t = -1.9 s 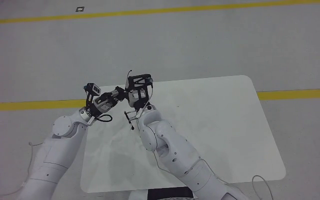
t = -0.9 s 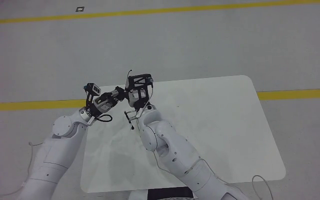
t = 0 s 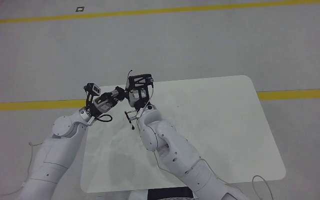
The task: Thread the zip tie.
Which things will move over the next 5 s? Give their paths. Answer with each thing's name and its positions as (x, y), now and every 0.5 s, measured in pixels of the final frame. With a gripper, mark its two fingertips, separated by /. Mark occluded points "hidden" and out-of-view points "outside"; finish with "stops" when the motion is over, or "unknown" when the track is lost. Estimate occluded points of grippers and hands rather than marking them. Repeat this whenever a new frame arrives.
black zip tie: (127, 80) (126, 82) (124, 82) (125, 84) (125, 86) (126, 87) (126, 88) (126, 90) (122, 87) (116, 83) (116, 79)
robot's left gripper: (123, 90)/(123, 90) (123, 90)/(123, 90) (123, 90)/(123, 90) (123, 90)/(123, 90) (123, 90)/(123, 90) (123, 90)/(123, 90) (123, 90)/(123, 90) (123, 90)/(123, 90) (118, 86)/(118, 86) (113, 85)/(112, 85) (114, 83)/(114, 83)
robot's right gripper: (128, 79)/(128, 79) (127, 80)/(127, 80) (125, 81)/(125, 81) (126, 83)/(126, 83) (127, 86)/(128, 86) (125, 86)/(126, 86) (126, 87)/(126, 86) (117, 90)/(141, 85) (115, 96)/(147, 84) (118, 98)/(148, 79) (118, 100)/(144, 79)

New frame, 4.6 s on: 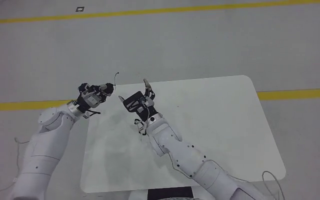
black zip tie: (115, 82) (116, 78) (118, 79) (118, 80) (117, 80) (117, 80) (117, 80) (119, 82) (121, 83) (124, 84) (127, 84)
robot's right gripper: (118, 98)/(147, 79) (119, 101)/(144, 80) (119, 103)/(145, 82) (117, 101)/(142, 81) (118, 95)/(131, 84) (119, 91)/(126, 84) (119, 89)/(124, 84) (121, 86)/(121, 86) (127, 85)/(127, 85) (133, 85)/(133, 85) (137, 84)/(137, 84)

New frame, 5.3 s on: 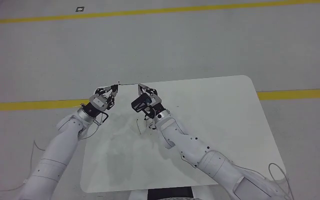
black zip tie: (128, 84) (126, 89) (126, 90) (126, 89) (126, 89) (126, 88) (124, 92) (124, 95) (127, 94) (130, 90) (129, 88)
robot's right gripper: (139, 84)/(139, 84) (134, 92)/(134, 92) (125, 103)/(142, 84) (120, 101)/(138, 80) (124, 90)/(130, 84) (124, 86)/(126, 85) (123, 88)/(123, 88) (123, 94)/(123, 93) (129, 92)/(130, 92) (133, 93)/(134, 92) (149, 89)/(149, 88)

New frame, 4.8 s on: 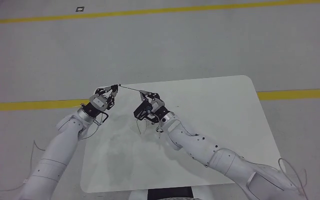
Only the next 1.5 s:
robot's right gripper: (141, 90)/(141, 90) (146, 93)/(154, 86) (156, 92)/(183, 76) (162, 89)/(191, 75)

